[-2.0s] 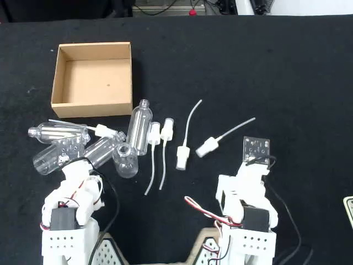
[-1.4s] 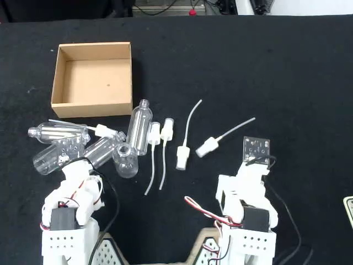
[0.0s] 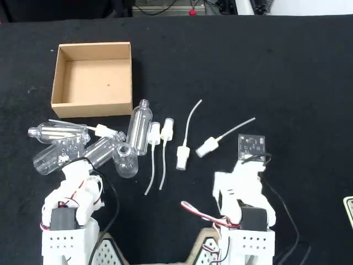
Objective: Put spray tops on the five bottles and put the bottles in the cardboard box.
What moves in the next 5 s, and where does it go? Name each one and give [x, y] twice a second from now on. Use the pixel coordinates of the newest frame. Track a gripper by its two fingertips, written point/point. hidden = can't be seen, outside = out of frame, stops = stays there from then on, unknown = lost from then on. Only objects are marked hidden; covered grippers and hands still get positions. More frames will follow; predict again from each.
right gripper: [231, 173]/[236, 173] [227, 168]/[233, 167] [224, 163]/[229, 161] [221, 157]/[226, 155] [207, 156]/[212, 152] [193, 154]/[197, 150] [199, 151]/[202, 145] [208, 150]/[209, 142] [210, 153]/[213, 141] [209, 153]/[215, 140] [208, 150]/[219, 139]

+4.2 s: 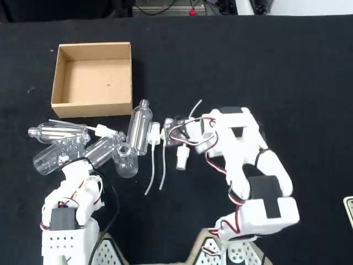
white spray top: [218, 141] hidden hidden hidden hidden hidden [228, 139] [222, 109] [210, 118] [205, 127] [205, 127]
left gripper: [79, 166]/[84, 167] [79, 166]/[84, 167] [79, 166]/[84, 167] [79, 166]/[84, 167] [79, 166]/[84, 167] [79, 166]/[84, 167] [79, 166]/[84, 167] [79, 166]/[84, 167] [65, 171]/[71, 172] [60, 173]/[68, 177] [58, 163]/[71, 172]
right gripper: [210, 155]/[213, 140] [209, 152]/[217, 139] [208, 149]/[220, 139] [208, 148]/[221, 139] [211, 147]/[220, 140] [212, 148]/[220, 141] [215, 135]/[223, 129] [213, 100]/[223, 96] [201, 107]/[211, 103] [196, 117]/[206, 113] [196, 117]/[206, 113]

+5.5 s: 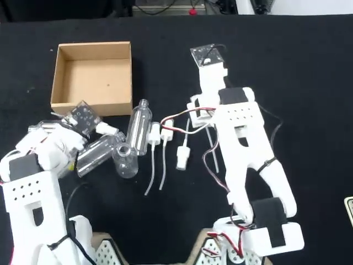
left gripper: [57, 153]/[73, 167] [60, 150]/[76, 167] [63, 150]/[79, 165] [65, 152]/[82, 168] [63, 151]/[79, 165] [39, 146]/[51, 163] [35, 144]/[47, 164] [42, 141]/[55, 160] [49, 142]/[63, 161] [52, 144]/[67, 163] [43, 150]/[57, 171]

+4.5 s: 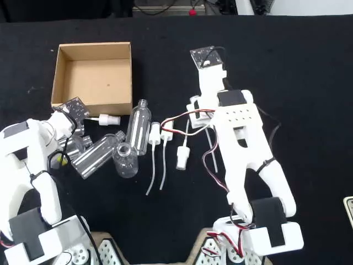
white spray top: [205, 128] [205, 128] [205, 128] [205, 128] [205, 128] [205, 128] [205, 128] [205, 128] [209, 118] [228, 103] [227, 85]
clear plastic bottle: [63, 153] [56, 158] [39, 193] [36, 195] [36, 195] [37, 195] [33, 192] [23, 172] [41, 147] [67, 138] [95, 151]
left gripper: [52, 144]/[67, 163] [43, 150]/[57, 171] [24, 180]/[40, 199] [26, 178]/[46, 201] [34, 173]/[59, 195] [36, 178]/[66, 199] [36, 176]/[55, 191] [20, 157]/[36, 171] [35, 121]/[59, 127] [65, 116]/[93, 125] [90, 127]/[121, 142]
right gripper: [196, 118]/[206, 114] [196, 119]/[206, 115] [196, 119]/[206, 115] [196, 119]/[206, 115] [196, 119]/[206, 115] [196, 119]/[206, 115] [196, 119]/[206, 115] [196, 119]/[206, 115] [200, 106]/[211, 103] [221, 88]/[233, 87] [218, 70]/[236, 68]

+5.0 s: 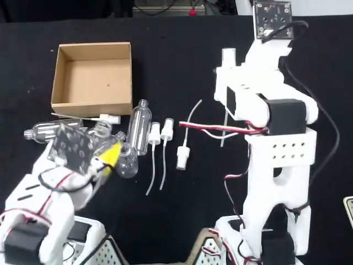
white spray top: [227, 85] [241, 77] [225, 60] [197, 49] [181, 53] [173, 61] [170, 72] [168, 82] [168, 99] [166, 113] [163, 121]
clear plastic bottle: [95, 151] [141, 148] [159, 148] [161, 147] [161, 147] [161, 148] [160, 148] [159, 149] [158, 150] [156, 151] [155, 153]
left gripper: [90, 127]/[121, 142] [139, 125]/[165, 146] [153, 123]/[180, 139] [154, 122]/[181, 136] [154, 122]/[181, 136] [154, 122]/[182, 136] [154, 122]/[182, 137] [155, 124]/[181, 140] [152, 124]/[177, 142] [149, 124]/[174, 144] [148, 126]/[173, 146]
right gripper: [218, 70]/[236, 68] [230, 63]/[252, 64] [213, 47]/[238, 48] [185, 37]/[209, 38] [170, 43]/[193, 43] [161, 52]/[185, 52] [158, 63]/[182, 62] [156, 75]/[178, 72] [157, 90]/[180, 88] [156, 103]/[179, 100] [153, 111]/[176, 105]

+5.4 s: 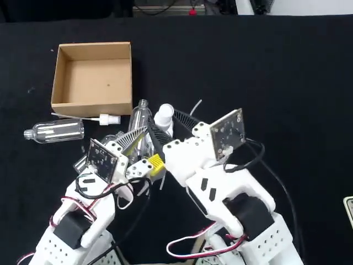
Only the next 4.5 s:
white spray top: [161, 128] [161, 130] [162, 131] [162, 131] [162, 132] [161, 133] [139, 123] [103, 100] [80, 71] [57, 36]
clear plastic bottle: [154, 155] [154, 156] [154, 157] [154, 157] [154, 156] [155, 156] [137, 147] [105, 126] [84, 99] [63, 66]
left gripper: [147, 127]/[172, 148] [149, 129]/[174, 150] [150, 131]/[175, 152] [151, 131]/[176, 152] [151, 130]/[176, 151] [152, 129]/[178, 149] [129, 118]/[161, 132] [89, 97]/[128, 103] [66, 70]/[105, 73] [43, 38]/[80, 37]
right gripper: [150, 117]/[173, 110] [150, 118]/[174, 112] [150, 119]/[176, 114] [151, 123]/[180, 117] [151, 128]/[180, 116] [159, 119]/[180, 105] [192, 100]/[203, 96] [213, 102]/[222, 101] [207, 110]/[214, 109] [206, 113]/[213, 112]

